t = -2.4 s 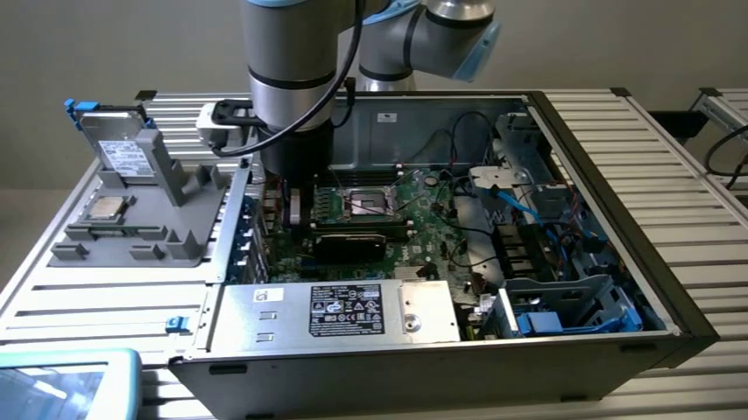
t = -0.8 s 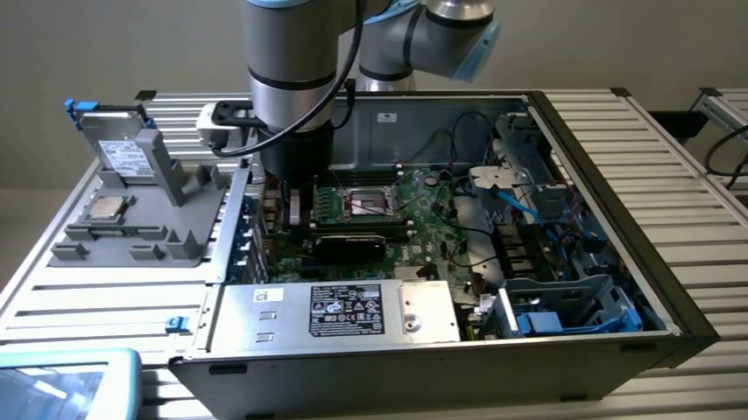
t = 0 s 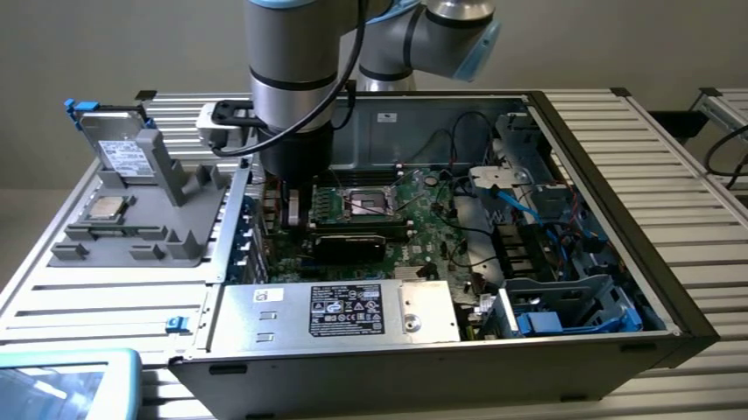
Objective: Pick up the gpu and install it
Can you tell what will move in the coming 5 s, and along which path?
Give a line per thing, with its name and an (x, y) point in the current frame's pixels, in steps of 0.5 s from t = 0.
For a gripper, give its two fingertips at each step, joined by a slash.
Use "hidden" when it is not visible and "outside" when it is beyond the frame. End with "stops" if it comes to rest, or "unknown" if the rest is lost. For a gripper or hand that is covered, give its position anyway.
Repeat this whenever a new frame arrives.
gripper: (298, 236)/(298, 238) (297, 237)/(297, 238) (294, 235)/(294, 236) (291, 230)/(291, 231) (289, 228)/(289, 229) (285, 227)/(285, 228) (284, 226)/(284, 227) (283, 222)/(283, 223) (275, 222)/(275, 223) (268, 222)/(268, 223) (264, 223)/(264, 224)

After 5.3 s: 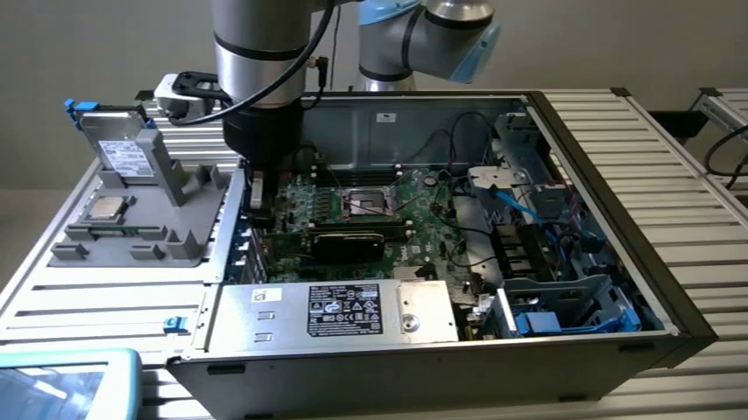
gripper: (264, 223)/(264, 224) (270, 225)/(270, 226) (284, 225)/(284, 227) (292, 229)/(292, 230) (298, 226)/(298, 227) (303, 226)/(303, 227) (307, 226)/(307, 227) (313, 227)/(313, 228) (308, 228)/(308, 229) stops

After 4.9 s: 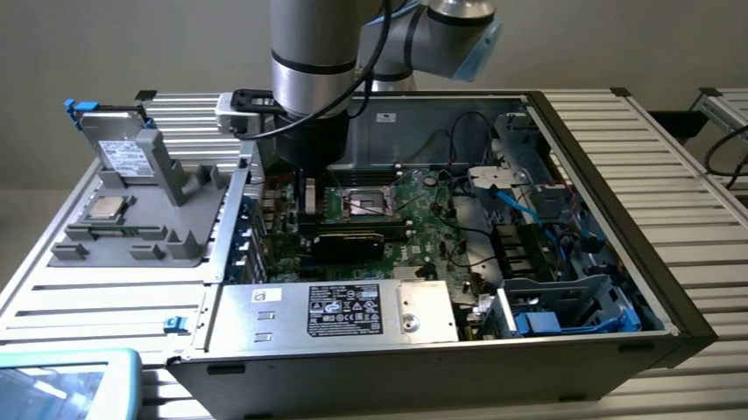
gripper: (307, 229)/(308, 230) (308, 231)/(308, 232) (308, 231)/(308, 232) (308, 232)/(308, 233) (308, 233)/(308, 234) (308, 232)/(308, 233) (311, 223)/(311, 224) (323, 221)/(323, 222) (341, 219)/(341, 220) (353, 221)/(353, 222) (363, 222)/(363, 223)

